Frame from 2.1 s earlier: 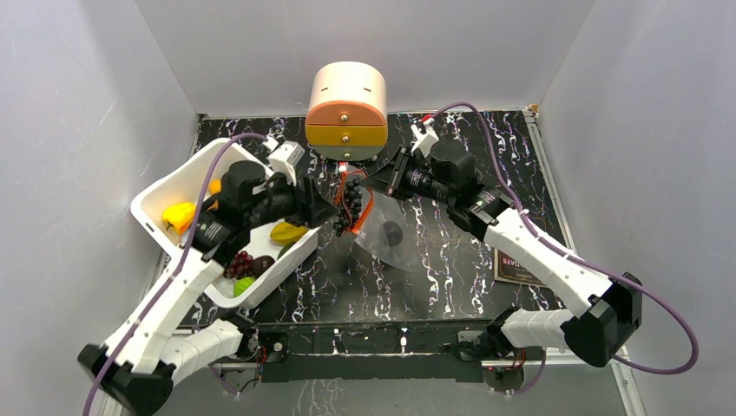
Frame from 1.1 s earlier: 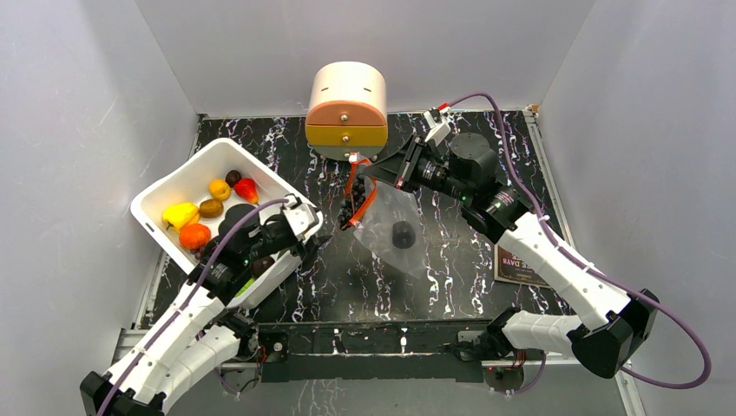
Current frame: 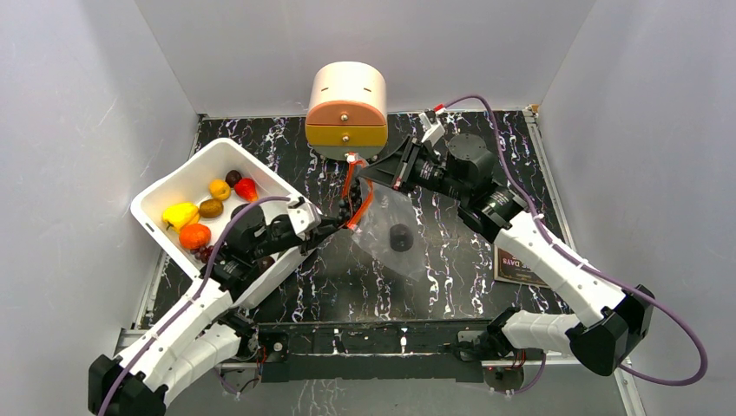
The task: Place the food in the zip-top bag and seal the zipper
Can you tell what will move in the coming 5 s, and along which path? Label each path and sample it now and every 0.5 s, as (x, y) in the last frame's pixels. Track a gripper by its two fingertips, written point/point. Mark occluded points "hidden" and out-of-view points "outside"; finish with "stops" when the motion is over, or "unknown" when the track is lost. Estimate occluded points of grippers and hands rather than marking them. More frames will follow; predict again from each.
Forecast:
clear zip-top bag with orange zipper: (385, 221) (376, 228) (367, 235) (362, 241) (357, 246) (358, 246) (361, 245) (375, 239) (394, 231) (412, 224) (413, 223)
black grape bunch: (351, 202) (351, 207) (351, 212) (353, 217) (356, 222) (360, 229) (362, 241) (380, 243) (403, 242) (425, 241) (428, 241)
dark round fruit: (400, 238) (393, 256) (386, 274) (376, 279) (367, 283) (371, 282) (379, 279) (396, 272) (415, 264) (434, 256) (435, 255)
robot's left gripper: (340, 223)/(342, 226) (340, 218)/(341, 221) (342, 218)/(343, 221) (340, 228)/(341, 231) (343, 227)/(344, 230) (345, 221)/(346, 225) (331, 205)/(339, 212) (328, 212)/(343, 214) (343, 204)/(343, 204) (366, 185)/(367, 185) (348, 188)/(365, 189)
robot's right gripper: (360, 172)/(360, 172) (357, 187)/(357, 187) (355, 194)/(355, 194) (360, 203)/(360, 203) (360, 205)/(360, 205) (360, 206)/(360, 206) (360, 206)/(360, 206) (362, 202)/(362, 202) (379, 194)/(379, 194) (414, 182)/(414, 182) (407, 194)/(407, 194)

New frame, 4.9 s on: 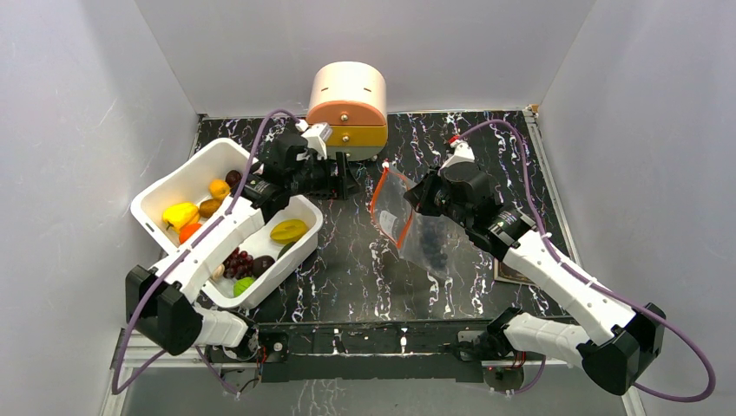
red grape bunch: (233, 261) (233, 261) (233, 261) (233, 261) (234, 261) (240, 256) (248, 249) (249, 250) (249, 250) (254, 251) (252, 229)
garlic bulb: (214, 269) (214, 269) (214, 269) (214, 269) (214, 269) (216, 269) (229, 267) stops
robot's left gripper: (342, 187)/(362, 189) (294, 179)/(328, 180) (248, 195)/(278, 186) (223, 235)/(251, 215) (223, 262)/(247, 240) (237, 255)/(260, 233) (239, 244)/(262, 224) (234, 248)/(257, 232) (244, 245)/(257, 237) (250, 237)/(257, 233) (245, 214)/(252, 211)
robot's right gripper: (407, 194)/(407, 194) (404, 193)/(404, 193) (404, 193)/(404, 193) (405, 193)/(405, 193) (405, 192)/(405, 192) (405, 191)/(405, 191) (405, 191)/(405, 191) (405, 191)/(405, 191) (405, 191)/(405, 191) (403, 191)/(403, 191) (394, 186)/(394, 186)

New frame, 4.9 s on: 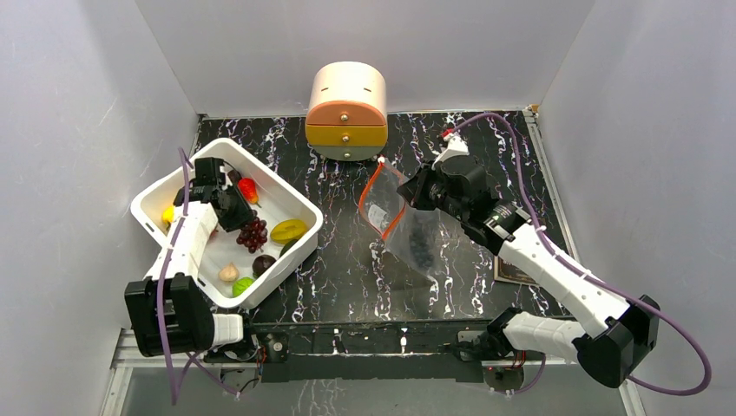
clear zip-top bag with orange zipper: (403, 221) (384, 215) (382, 215) (382, 215) (381, 215) (379, 216) (362, 218) (355, 220) (357, 217) (361, 212) (365, 208)
black grape bunch: (421, 241) (400, 238) (398, 238) (397, 238) (396, 238) (393, 238) (374, 241) (365, 243) (365, 241) (367, 238) (369, 235)
dark round fruit: (427, 256) (406, 255) (404, 255) (403, 255) (402, 255) (399, 256) (382, 258) (372, 261) hidden hidden hidden
red grape bunch: (252, 232) (250, 208) (268, 194) (297, 188) (325, 188) (344, 191) (343, 199) (344, 206) (350, 206) (356, 203) (362, 201)
robot's left gripper: (248, 223)/(254, 219) (245, 197)/(251, 194) (269, 183)/(274, 182) (301, 176)/(304, 176) (325, 180)/(327, 180) (343, 185)/(344, 184) (341, 193)/(343, 191) (346, 202)/(349, 200) (340, 200)/(347, 197) (321, 184)/(339, 182) (313, 194)/(332, 194)
robot's right gripper: (399, 189)/(399, 189) (386, 184)/(386, 184) (380, 185)/(380, 185) (376, 188)/(376, 188) (372, 189)/(372, 189) (367, 187)/(367, 187) (360, 185)/(360, 185) (360, 185)/(360, 185) (361, 188)/(361, 188) (372, 192)/(372, 192) (378, 191)/(378, 191)

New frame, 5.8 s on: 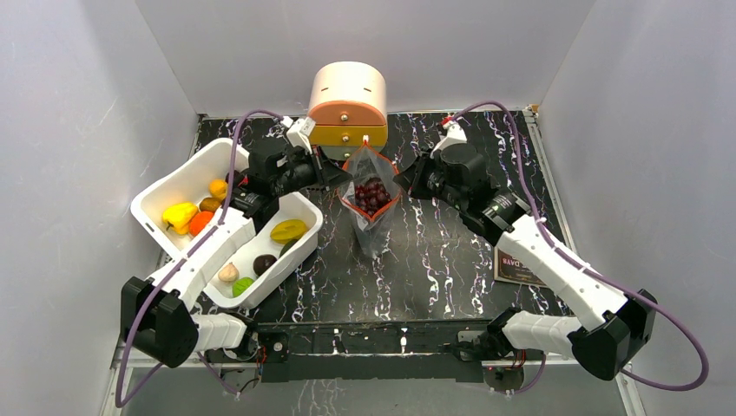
clear zip-top bag with orange zipper: (371, 200) (373, 202) (375, 204) (375, 205) (374, 205) (374, 206) (376, 208) (379, 212) (384, 221) stops
black grape bunch: (371, 230) (372, 231) (372, 232) (373, 232) (373, 233) (373, 234) (373, 236) (377, 241) (382, 250) stops
red grape bunch: (371, 197) (375, 200) (378, 203) (379, 204) (379, 205) (379, 206) (380, 208) (383, 213) (388, 223) stops
robot's left gripper: (354, 176)/(354, 176) (342, 183)/(355, 184) (300, 175)/(329, 173) (249, 176)/(275, 165) (241, 200)/(256, 190) (241, 202)/(255, 192) (244, 201)/(258, 192) (249, 204)/(257, 199) (253, 206)/(253, 206) (242, 194)/(254, 187) (241, 199)/(256, 189)
robot's right gripper: (396, 178)/(396, 178) (397, 191)/(397, 191) (396, 191)/(396, 191) (393, 194)/(393, 194) (393, 195)/(393, 195) (394, 196)/(394, 196) (396, 197)/(396, 197) (401, 199)/(401, 199) stops

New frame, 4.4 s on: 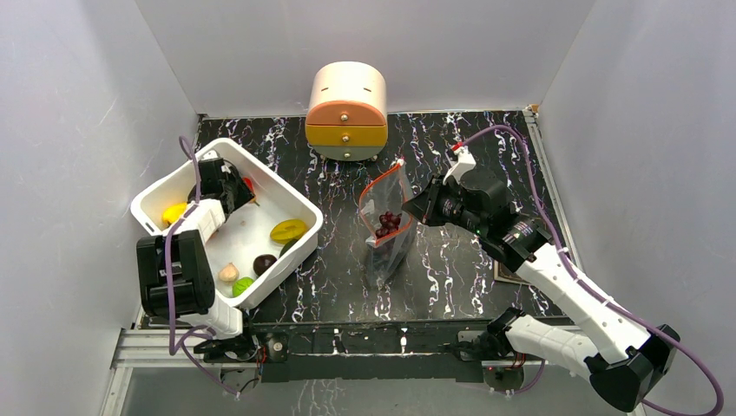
red pear-shaped fruit: (245, 188) (245, 189) (243, 190) (239, 188) (240, 180) (272, 177) (324, 174) (364, 180) (376, 182) (377, 183) (385, 198)
robot's left gripper: (244, 198)/(251, 193) (242, 200)/(257, 190) (244, 197)/(253, 192) (238, 199)/(247, 193) (241, 190)/(250, 186) (283, 189)/(291, 187) (333, 187)/(339, 189) (372, 196)/(377, 198) (382, 188)/(386, 189) (375, 199)/(383, 199) (365, 187)/(380, 189)
robot's right gripper: (403, 206)/(403, 206) (402, 203)/(402, 203) (398, 200)/(398, 200) (398, 199)/(398, 199) (408, 195)/(408, 195) (403, 196)/(403, 196) (399, 195)/(399, 195) stops

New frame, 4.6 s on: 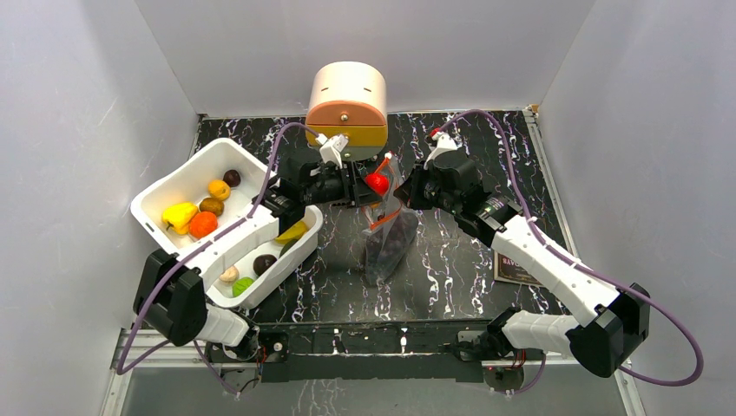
red pear-shaped fruit: (377, 184) (387, 203) (390, 201) (384, 202) (381, 203) (383, 203) (385, 203) (384, 203) (383, 203) (385, 205) (390, 208)
round orange fruit: (204, 224) (204, 224) (204, 224) (204, 224) (204, 224) (204, 225) (203, 226) (203, 226) (212, 224) (224, 220) (244, 200)
robot's left gripper: (375, 199)/(382, 199) (366, 188)/(380, 190) (325, 181)/(347, 182) (279, 171)/(307, 168) (229, 179)/(257, 171) (197, 208)/(221, 197) (196, 221)/(221, 216) (195, 224)/(215, 222) (201, 224)/(219, 222) (211, 220)/(229, 215) (229, 213)/(246, 208)

